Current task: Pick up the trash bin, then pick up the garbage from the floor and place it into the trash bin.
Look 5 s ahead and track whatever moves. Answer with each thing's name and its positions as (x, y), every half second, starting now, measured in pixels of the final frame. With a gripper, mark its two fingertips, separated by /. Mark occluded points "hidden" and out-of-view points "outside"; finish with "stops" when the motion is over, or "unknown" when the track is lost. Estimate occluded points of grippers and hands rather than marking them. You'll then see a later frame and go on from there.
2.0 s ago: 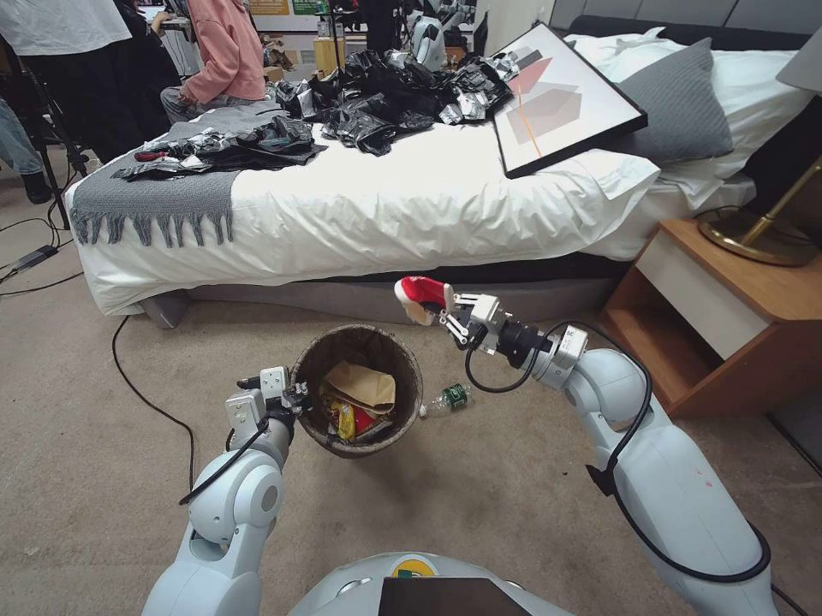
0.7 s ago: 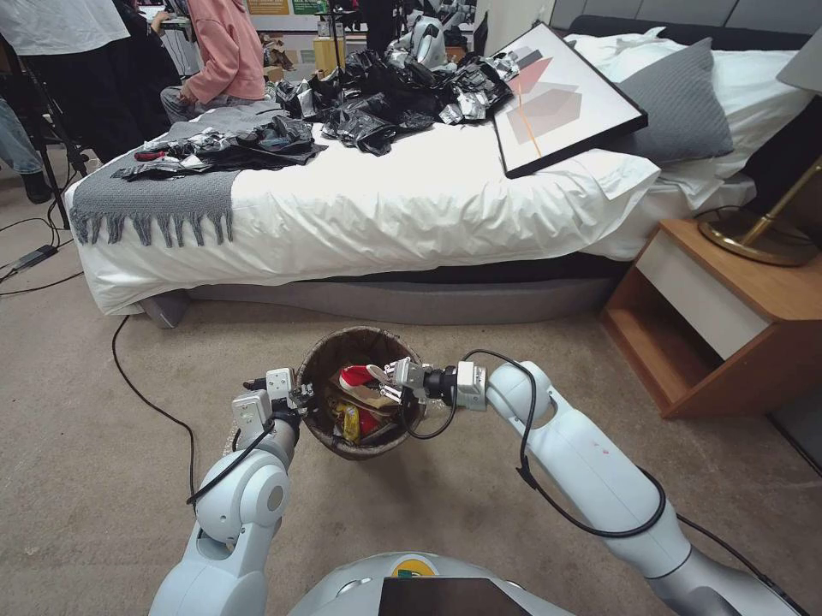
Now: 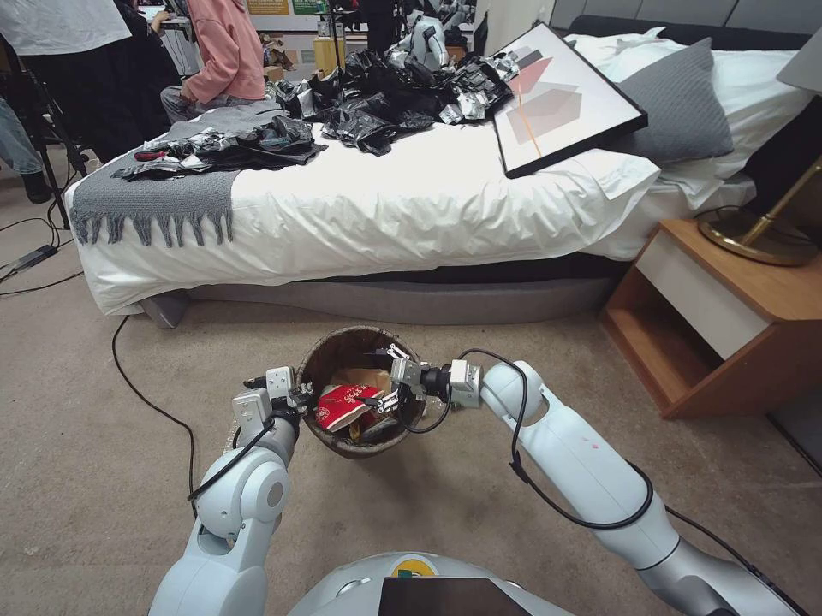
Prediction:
robot's right gripper: (363, 355)/(353, 397) (388, 325)/(372, 376) (420, 278)/(390, 325) (468, 253)/(427, 288) (538, 281)/(485, 292) (541, 304)/(488, 312) (516, 306)/(477, 329) (462, 335)/(450, 371) (449, 350)/(445, 386) (435, 365)/(434, 400) (429, 385)/(431, 421)

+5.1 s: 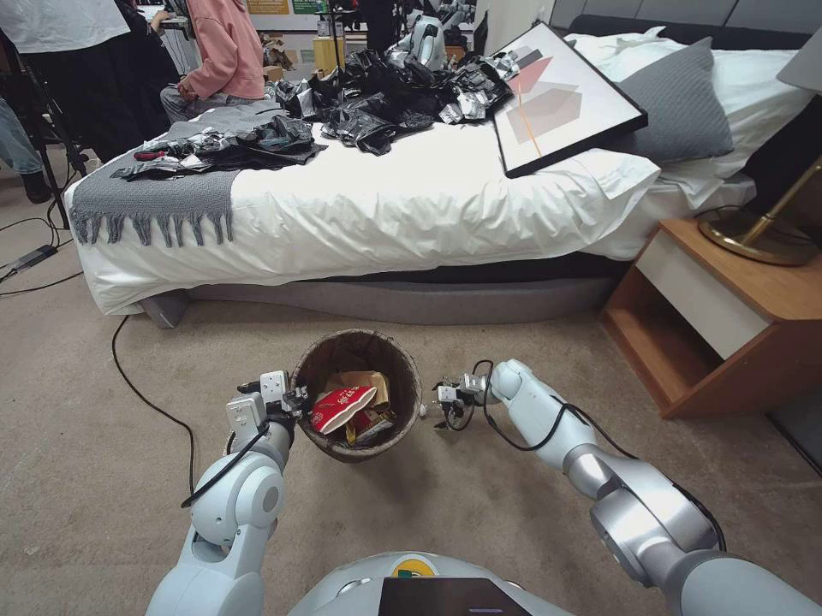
clear plastic bottle with green label: (447, 402) (448, 406) (448, 409) (448, 412) (448, 392) (445, 374) (480, 303) (461, 262) (408, 287) (362, 323) (356, 343)
robot's right gripper: (431, 388)/(433, 424) (441, 388)/(440, 423) (445, 396)/(444, 427) (447, 402)/(446, 428) (451, 385)/(449, 399) (445, 375)/(443, 385) (492, 299)/(482, 303) (474, 247)/(463, 254) (415, 267)/(406, 282) (366, 334)/(363, 350) (346, 366)/(343, 382)

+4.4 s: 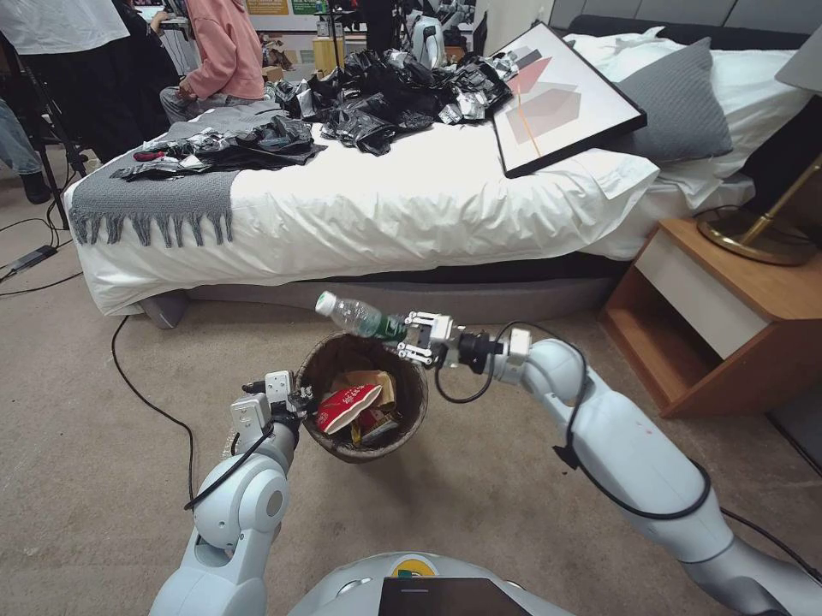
clear plastic bottle with green label: (363, 320) (358, 339) (352, 358) (348, 376) (356, 388) (351, 388) stops
robot's right gripper: (372, 325)/(368, 341) (347, 364)/(345, 380) (349, 374)/(348, 389) (356, 359)/(351, 388) (370, 340)/(361, 390) (432, 261)/(396, 298) (541, 277)/(489, 281) (541, 292)/(490, 294) stops

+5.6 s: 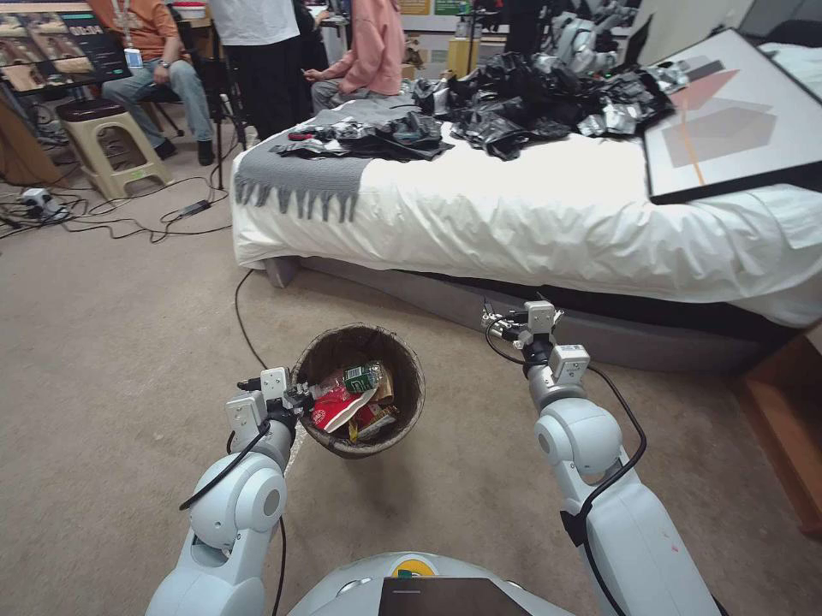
trash bin with brown liner: (360, 390) (360, 391) (360, 390) (360, 390) (360, 390) (360, 389) (360, 389) (358, 388) (347, 372) (340, 377) (339, 378)
crushed red paper cup: (340, 406) (342, 407) (342, 406) (342, 406) (342, 406) (342, 406) (342, 404) (340, 403) (334, 385) stops
clear plastic bottle with green label: (349, 381) (349, 381) (349, 381) (350, 381) (350, 380) (351, 380) (351, 380) (349, 379) (339, 364) stops
robot's left gripper: (306, 373)/(307, 373) (306, 373)/(307, 373) (307, 373)/(308, 373) (307, 373)/(308, 373) (307, 373)/(308, 373) (307, 373)/(308, 372) (307, 372)/(308, 372) (306, 371)/(307, 371) (298, 359)/(299, 359) (295, 360)/(296, 360) (296, 373)/(297, 372)

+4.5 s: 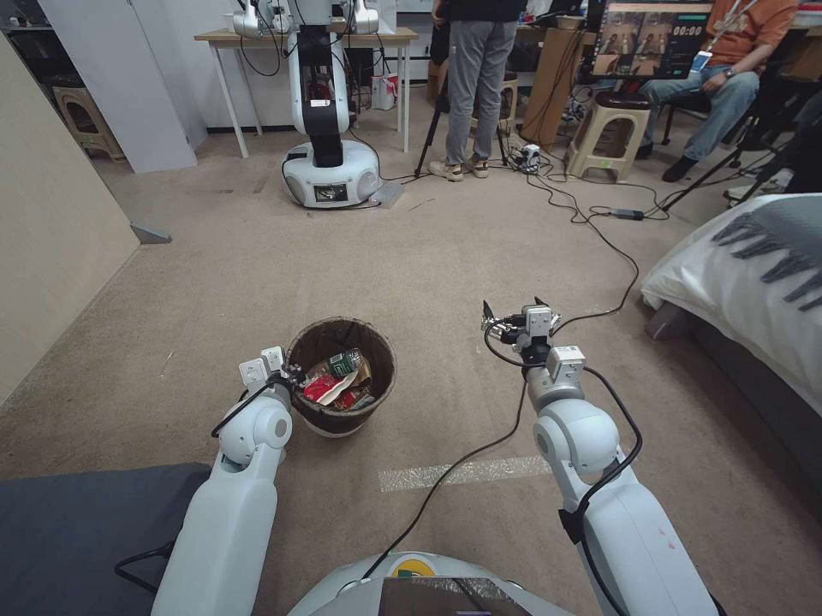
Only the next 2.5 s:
robot's left gripper: (295, 360)/(296, 360) (296, 373)/(297, 372) (293, 376)/(304, 372) (284, 374)/(315, 363) (277, 365)/(319, 349) (270, 327)/(317, 316)

